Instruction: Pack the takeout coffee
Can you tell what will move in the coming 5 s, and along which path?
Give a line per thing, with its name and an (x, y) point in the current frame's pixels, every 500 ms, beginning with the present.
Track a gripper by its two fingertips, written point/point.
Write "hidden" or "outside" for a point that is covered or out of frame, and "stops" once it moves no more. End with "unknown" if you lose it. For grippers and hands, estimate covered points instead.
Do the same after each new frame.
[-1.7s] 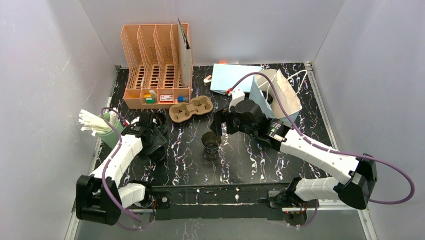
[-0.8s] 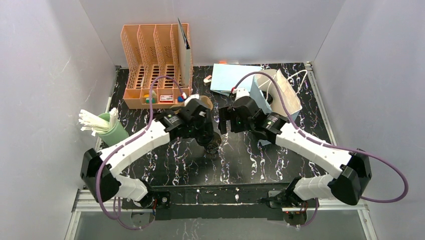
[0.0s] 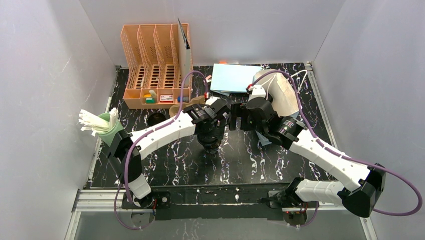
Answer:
black cup lid: (210, 137) (187, 135) (183, 135) (183, 135) (183, 135) (184, 132) (191, 119) (203, 111) (213, 110) stops
left gripper: (205, 139)/(218, 136) (208, 137)/(222, 136) (189, 136)/(200, 134) (186, 140)/(195, 140) (183, 139)/(191, 139) (183, 136)/(191, 134) (189, 124)/(196, 118) (201, 113)/(206, 108) (212, 107)/(214, 104) stops
right gripper: (232, 131)/(230, 119) (232, 131)/(230, 120) (230, 133)/(225, 125) (228, 135)/(221, 127) (227, 135)/(220, 127) (227, 136)/(219, 128) (226, 142)/(215, 132) (220, 138)/(218, 122) (212, 127)/(221, 108) (210, 120)/(218, 104) (212, 119)/(218, 106)

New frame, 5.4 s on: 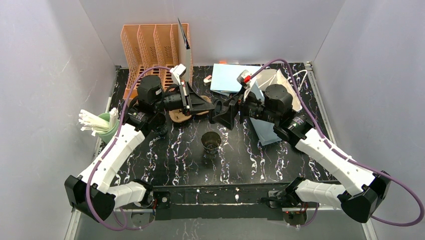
black cup lid: (215, 111) (216, 111) (217, 112) (217, 115) (213, 130) (212, 137) stops
left gripper: (214, 109)/(216, 106) (214, 109)/(216, 106) (207, 110)/(213, 105) (195, 112)/(206, 106) (184, 129)/(193, 121) (181, 139)/(188, 131) (184, 142)/(192, 135) (187, 143)/(196, 136) (190, 144)/(198, 137) stops
right gripper: (212, 119)/(219, 106) (213, 119)/(220, 106) (214, 120)/(220, 107) (215, 122)/(220, 109) (213, 135)/(208, 124) (212, 141)/(202, 131) (211, 141)/(200, 132) (210, 142)/(198, 132) stops

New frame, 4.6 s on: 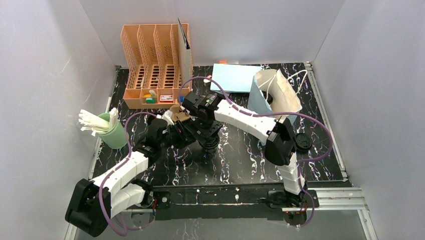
left gripper: (191, 143)/(199, 137) (191, 143)/(199, 137) (192, 143)/(199, 137) (192, 144)/(200, 137) (193, 144)/(200, 137) (193, 134)/(200, 130) (196, 136)/(201, 132) (199, 137)/(203, 134) stops
right gripper: (207, 142)/(196, 132) (207, 142)/(196, 132) (207, 144)/(196, 134) (207, 142)/(196, 133) (203, 139)/(191, 129) (219, 130)/(212, 122) (220, 129)/(215, 124) (219, 130)/(214, 126) stops

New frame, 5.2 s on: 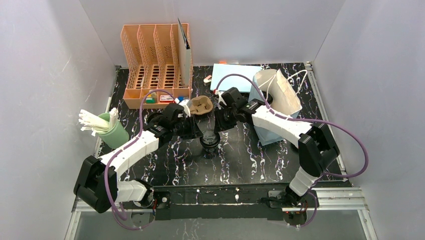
left gripper: (199, 137)/(203, 134) (200, 138)/(204, 135) (200, 138)/(204, 135) (200, 139)/(204, 135) (200, 140)/(205, 135) (201, 138)/(206, 134) (202, 139)/(209, 133) (204, 144)/(215, 135) (206, 149)/(221, 136) (208, 152)/(226, 138) (209, 152)/(228, 139)
right gripper: (219, 132)/(214, 129) (219, 133)/(214, 130) (219, 133)/(214, 131) (219, 134)/(214, 131) (220, 134)/(215, 132) (220, 133)/(215, 130) (220, 130)/(215, 126) (227, 126)/(222, 120) (236, 123)/(232, 115) stops

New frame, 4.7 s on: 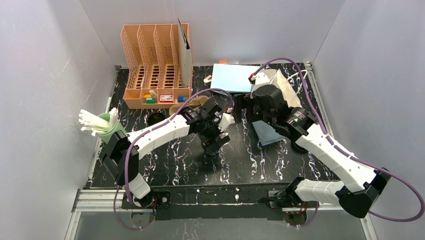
left gripper: (209, 152)/(228, 139) (209, 152)/(228, 139) (209, 152)/(228, 139) (208, 153)/(227, 140) (207, 152)/(225, 138) (203, 147)/(218, 133) (190, 142)/(201, 132) (178, 138)/(184, 132) (177, 137)/(183, 131) (181, 139)/(188, 133) (183, 140)/(190, 135)
right gripper: (238, 123)/(235, 114) (238, 124)/(234, 115) (237, 125)/(233, 116) (236, 126)/(231, 117) (237, 126)/(229, 117) (239, 131)/(229, 120) (227, 139)/(217, 128) (216, 147)/(204, 136) (210, 149)/(198, 138) stops

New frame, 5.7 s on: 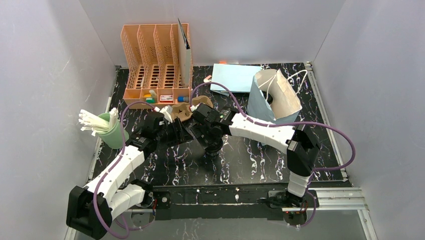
left gripper: (186, 142)/(193, 137) (190, 144)/(197, 139) (194, 145)/(200, 140) (196, 145)/(201, 139) (196, 145)/(202, 139) (197, 145)/(202, 139) (197, 145)/(202, 139) (190, 134)/(197, 129) (191, 140)/(197, 135) (192, 145)/(197, 139) (191, 145)/(196, 139)

